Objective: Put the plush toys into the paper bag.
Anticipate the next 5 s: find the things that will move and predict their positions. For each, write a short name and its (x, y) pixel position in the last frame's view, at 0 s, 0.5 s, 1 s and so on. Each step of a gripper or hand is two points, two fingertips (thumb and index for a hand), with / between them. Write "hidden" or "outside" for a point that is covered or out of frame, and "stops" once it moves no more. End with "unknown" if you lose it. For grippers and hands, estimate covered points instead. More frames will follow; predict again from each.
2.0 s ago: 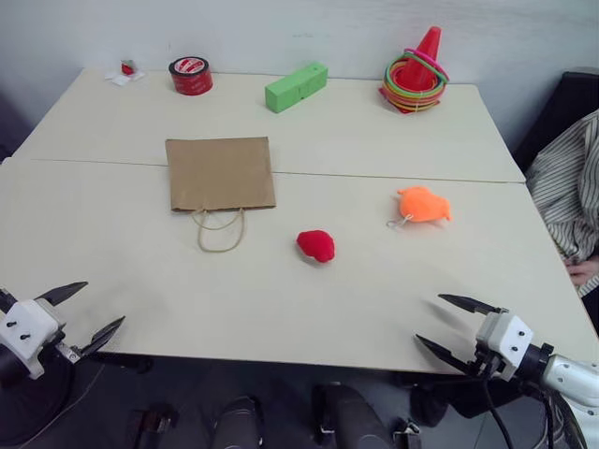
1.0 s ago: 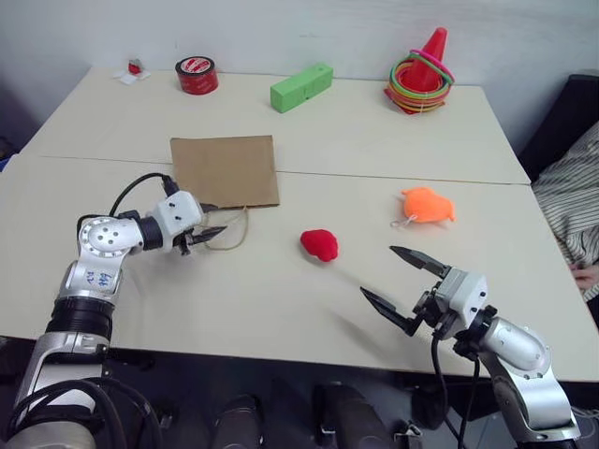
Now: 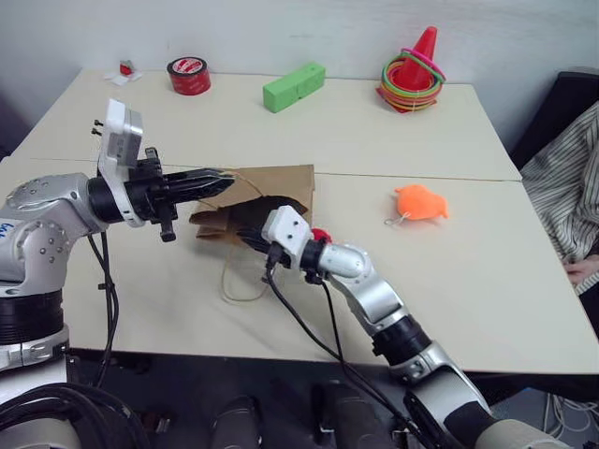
brown paper bag: (255, 205) (216, 238) (201, 277) (204, 271) (206, 263) (207, 262) (216, 258) (212, 255) (210, 260) (215, 261) (219, 268)
orange plush toy: (421, 203) (413, 200) (413, 202) (415, 204) (418, 203) (419, 203) (401, 199) (374, 198) (286, 242) (245, 267) (247, 268)
red plush toy: (314, 243) (309, 245) (311, 247) (318, 247) (327, 249) (329, 249) (324, 247) (324, 247) hidden (324, 244) (326, 245)
left gripper: (233, 175)/(235, 181) (211, 180)/(213, 184) (193, 166)/(195, 170) (197, 162)/(199, 166) (221, 198)/(223, 203) (229, 195)/(230, 200) (233, 200)/(234, 205) (231, 204)/(232, 209) (233, 197)/(233, 202) (241, 194)/(241, 199) (243, 194)/(244, 199)
right gripper: (240, 229)/(237, 234) (233, 234)/(229, 243) (241, 262)/(237, 268) (257, 254)/(249, 267) (293, 225)/(276, 260) (491, 267)/(451, 289) (432, 201)/(406, 223) (386, 200)/(377, 214) (289, 240)/(285, 250) (243, 261)/(241, 273) (253, 247)/(253, 286)
human hand: (564, 266)/(569, 279) (549, 225)/(549, 237) (545, 189)/(541, 199) (546, 195)/(542, 205) (548, 212)/(546, 224) (552, 203)/(540, 213) (536, 192)/(532, 207) (532, 193)/(532, 208) (535, 197)/(535, 210) stops

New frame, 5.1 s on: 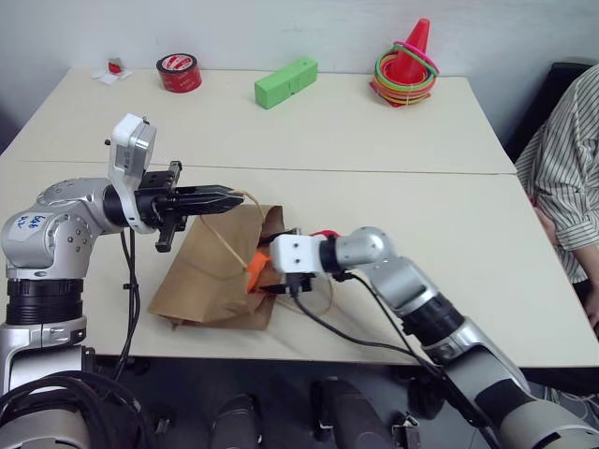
brown paper bag: (220, 269) (230, 265) (221, 268) (225, 267) (213, 271) (209, 282) (208, 287) (206, 287) (227, 276) (282, 249) (315, 232)
orange plush toy: (249, 268) (256, 263) (248, 265) (250, 267) (235, 275) (234, 282) (233, 285) (231, 290) (247, 286) (287, 259) (312, 243)
red plush toy: (327, 245) (335, 246) (322, 244) (311, 243) (255, 246) (245, 253) (241, 258) (243, 260) (264, 255) (308, 232) (334, 218)
left gripper: (243, 195)/(244, 199) (238, 197)/(239, 203) (240, 205)/(240, 210) (240, 206)/(240, 211) (240, 201)/(240, 207) (241, 208)/(241, 213) (243, 213)/(243, 217) (244, 213)/(244, 218) (244, 197)/(246, 205) (250, 162)/(254, 177) (239, 143)/(249, 170)
right gripper: (256, 242)/(257, 288) (390, 247)/(372, 287) (377, 238)/(357, 267) (303, 234)/(299, 249) (248, 237)/(245, 253) (246, 238)/(241, 269) (271, 247)/(263, 280) (291, 264)/(285, 283) (315, 266)/(313, 270) (356, 215)/(353, 219) (390, 192)/(384, 198)
human hand: (535, 199)/(535, 211) (548, 214)/(549, 224) (531, 197)/(531, 209) (541, 204)/(541, 215) (535, 200)/(535, 211) (535, 200)/(535, 211) (534, 199)/(534, 211) (533, 199)/(533, 210) (535, 200)/(535, 211) outside outside

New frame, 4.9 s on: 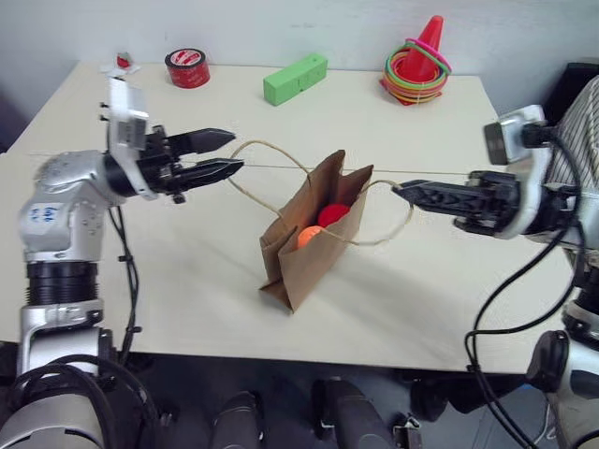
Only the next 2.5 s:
brown paper bag: (314, 232) (316, 232) (317, 232) (314, 235) (311, 249) (306, 259)
left gripper: (236, 137)/(244, 163) (254, 171)/(270, 199) (272, 205)/(295, 235) (270, 224)/(294, 248) (258, 230)/(273, 255) (232, 231)/(235, 263)
right gripper: (398, 183)/(391, 190) (360, 225)/(355, 230) (321, 267)/(319, 271) (324, 279)/(322, 288) (383, 269)/(375, 292) (433, 251)/(418, 297)

